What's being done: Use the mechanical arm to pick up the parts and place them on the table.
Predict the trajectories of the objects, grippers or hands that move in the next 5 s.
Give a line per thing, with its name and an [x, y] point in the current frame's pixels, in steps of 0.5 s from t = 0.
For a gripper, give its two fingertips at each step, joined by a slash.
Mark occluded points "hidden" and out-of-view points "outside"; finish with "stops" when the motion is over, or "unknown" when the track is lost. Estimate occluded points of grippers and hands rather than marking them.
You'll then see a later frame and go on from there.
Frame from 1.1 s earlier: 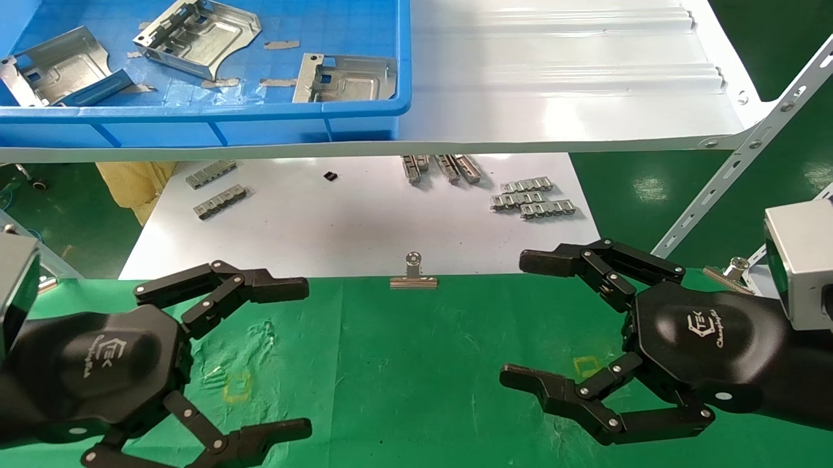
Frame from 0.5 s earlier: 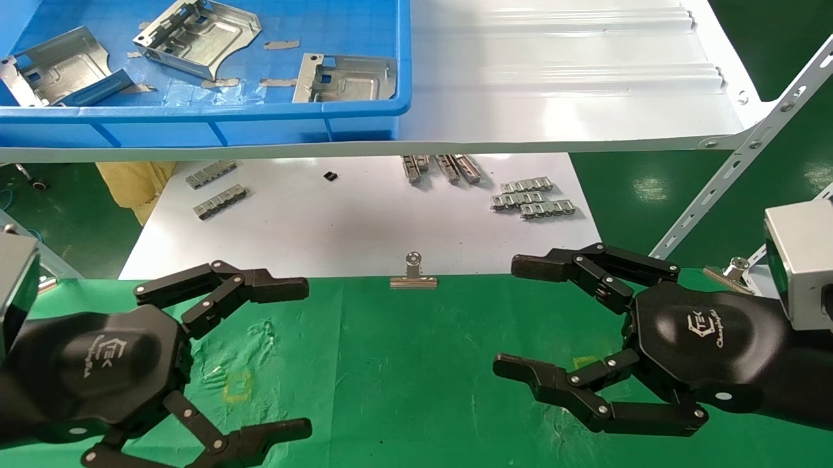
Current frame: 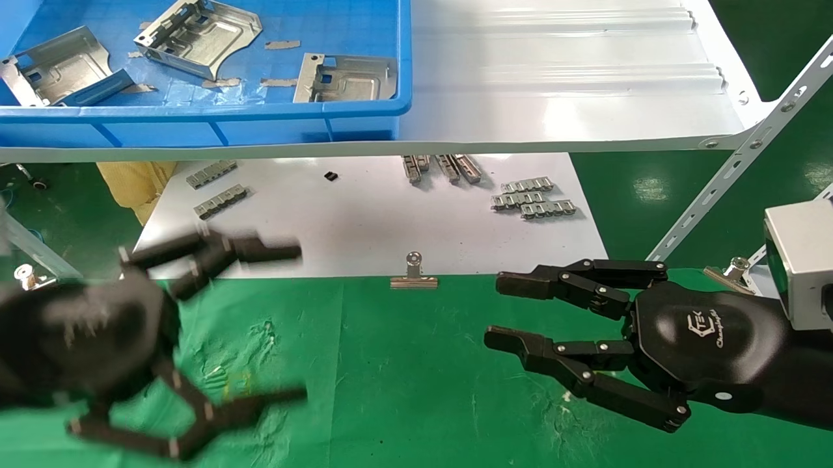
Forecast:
stamped metal bracket: [198, 36] [198, 36] [198, 36] [198, 36] [198, 36] [217, 94] [241, 165] [259, 233] [254, 284] [249, 335] [246, 365]
robot's left gripper: [304, 304]/[291, 208] [270, 17]/outside [208, 7]/outside [201, 13]/outside [187, 7]/outside outside [272, 38]/[268, 27] [279, 205]/[278, 194] [265, 315]/[266, 306] [261, 327]/[262, 316] [259, 296]/[256, 270]
robot's right gripper: [535, 335]/[540, 287] [531, 317]/[533, 301] [531, 311]/[532, 306] [532, 319]/[534, 299] [537, 340]/[542, 284] [546, 356]/[553, 274] stops

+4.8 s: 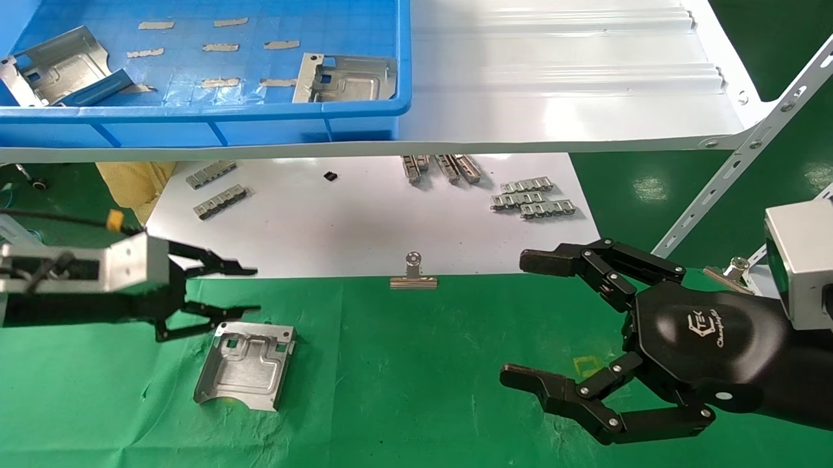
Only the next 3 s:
robot's left gripper: [259, 307]/[259, 288] [262, 299]/[256, 259] [277, 300]/[265, 243] [290, 303]/[276, 238] [300, 330]/[288, 251] [306, 407]/[304, 296] [306, 428]/[306, 308]

